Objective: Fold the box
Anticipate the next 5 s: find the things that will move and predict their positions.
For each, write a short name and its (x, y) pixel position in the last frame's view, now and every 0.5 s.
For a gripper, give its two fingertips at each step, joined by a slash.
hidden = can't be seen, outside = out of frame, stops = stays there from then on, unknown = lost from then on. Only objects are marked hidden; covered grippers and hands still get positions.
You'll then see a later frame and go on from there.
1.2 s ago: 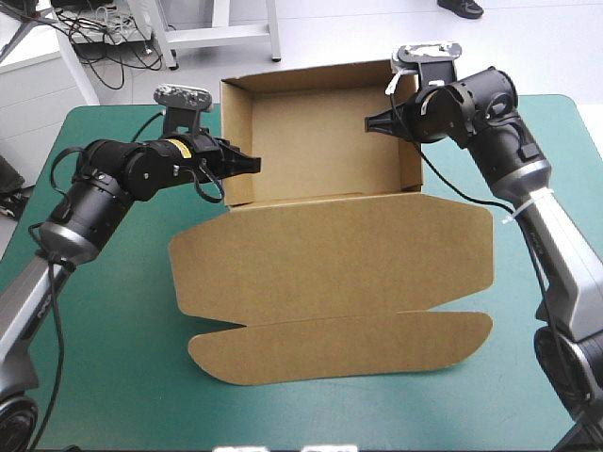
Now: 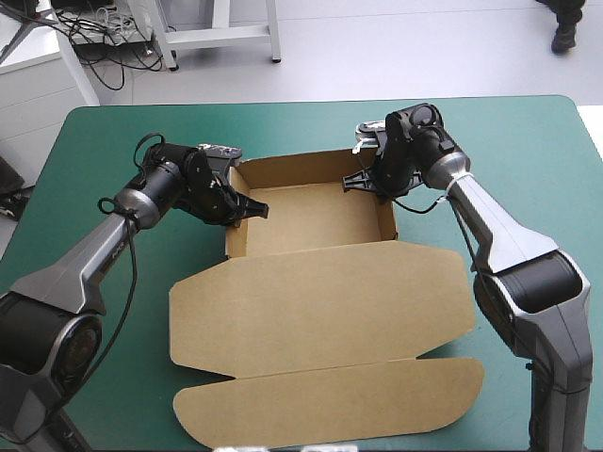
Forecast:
brown cardboard box: (323, 305) (322, 308) (321, 306) (321, 306) (321, 306) (326, 306) (344, 307) (438, 254) (485, 235) (496, 236) (496, 236)
left gripper: (234, 216)/(239, 218) (217, 220)/(254, 235) (210, 208)/(252, 223) (187, 203)/(217, 219) (152, 292)/(177, 320) (127, 355)/(149, 391) (127, 352)/(149, 388) (127, 351)/(149, 386) (128, 348)/(150, 384) stops
right gripper: (380, 199)/(386, 198) (360, 205)/(402, 195) (357, 196)/(415, 185) (378, 174)/(434, 163) (369, 188)/(427, 176) (366, 199)/(414, 188) (379, 202)/(391, 198) (501, 163)/(508, 162) (560, 157)/(578, 158) (575, 163)/(601, 166) (581, 130)/(601, 133)

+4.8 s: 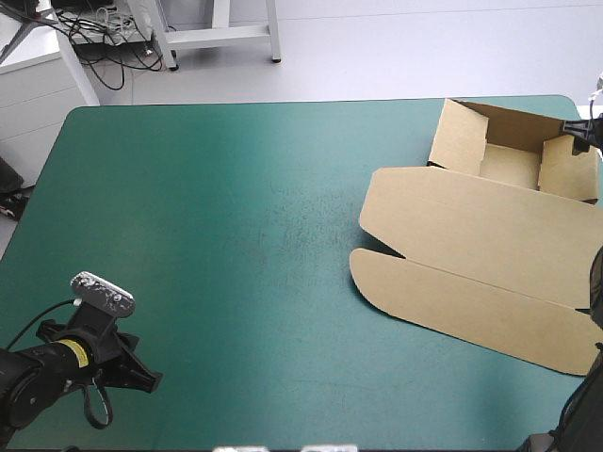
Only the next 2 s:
left gripper: (129, 346)/(151, 382) (128, 343)/(150, 380) (134, 327)/(155, 366) (132, 324)/(152, 371) (134, 350)/(152, 400)
right gripper: (577, 153)/(601, 157) (580, 113)/(599, 115) (487, 174)/(529, 177) (469, 278)/(492, 256) (479, 374)/(498, 333)

